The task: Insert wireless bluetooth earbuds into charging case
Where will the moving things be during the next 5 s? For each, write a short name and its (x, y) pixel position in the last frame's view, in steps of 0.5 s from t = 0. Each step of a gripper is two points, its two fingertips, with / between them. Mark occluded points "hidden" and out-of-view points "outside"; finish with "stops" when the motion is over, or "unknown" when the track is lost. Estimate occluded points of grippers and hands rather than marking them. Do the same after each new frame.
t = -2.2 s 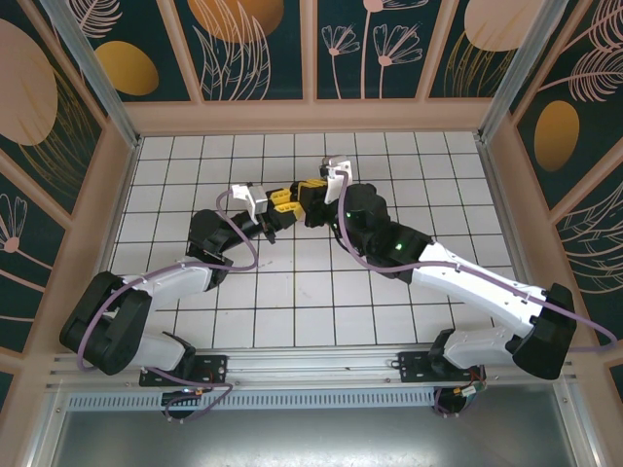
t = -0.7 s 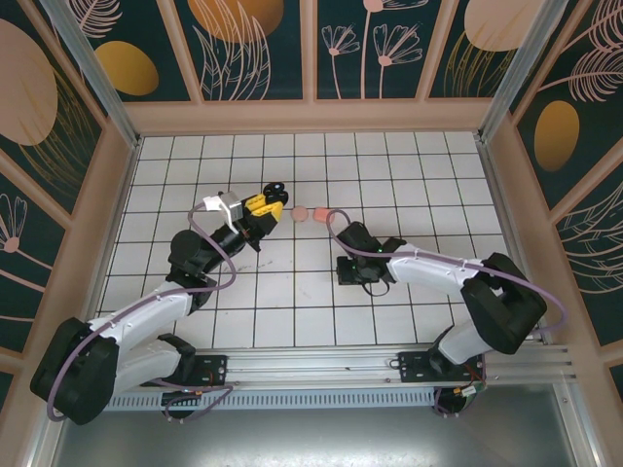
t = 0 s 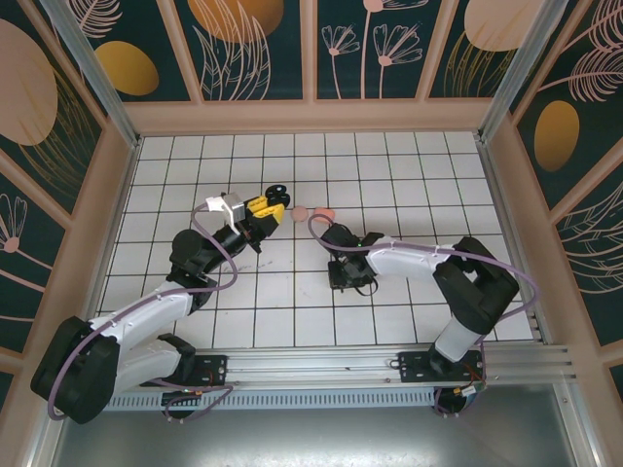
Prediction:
black round charging case: (277, 197) (277, 197) (279, 199) (281, 201) (283, 204) (287, 204) (295, 193) (296, 193) (296, 193) (297, 194) hidden
robot's left gripper: (277, 200)/(280, 203) (277, 200)/(281, 204) (278, 200)/(281, 203) (279, 200)/(282, 204) (281, 208)/(284, 212) (286, 208)/(289, 213) (295, 196)/(298, 201) stops
robot's right gripper: (335, 281)/(345, 280) (334, 282)/(345, 280) (337, 283)/(345, 282) (339, 282)/(344, 281) (325, 218)/(330, 217) (322, 168)/(327, 167) (306, 181)/(311, 179) (298, 182)/(303, 181) (299, 181)/(304, 180) (298, 187)/(302, 186) (294, 189)/(305, 185)

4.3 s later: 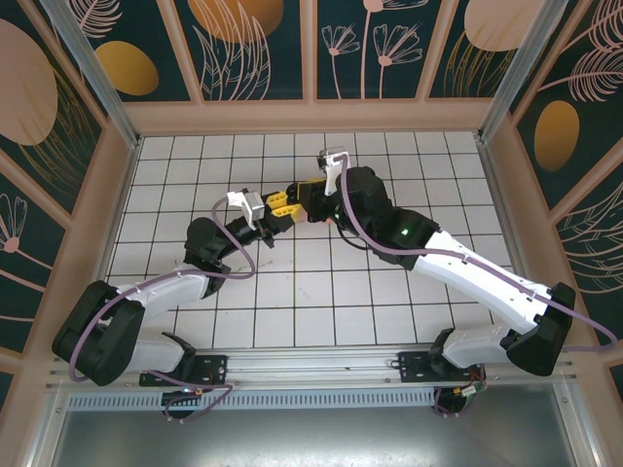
black round charging case: (297, 194) hidden hidden hidden (302, 198) (306, 200) (311, 205) (310, 229) (310, 240) stops
robot's left gripper: (297, 197)/(300, 202) (298, 198)/(301, 203) (299, 197)/(301, 202) (300, 198)/(302, 203) (301, 202)/(303, 207) (303, 203)/(306, 207) (312, 206)/(315, 207) (310, 238)/(312, 237) (300, 239)/(316, 231) (267, 212)/(293, 203) (177, 199)/(218, 196)
robot's right gripper: (300, 183)/(304, 182) (298, 190)/(302, 188) (286, 176)/(311, 169) (294, 155)/(307, 153) (292, 177)/(297, 176) (316, 192)/(322, 192) (355, 209)/(370, 213) (357, 211)/(372, 215) (359, 207)/(380, 212) (379, 191)/(415, 201) (438, 210)/(473, 226)

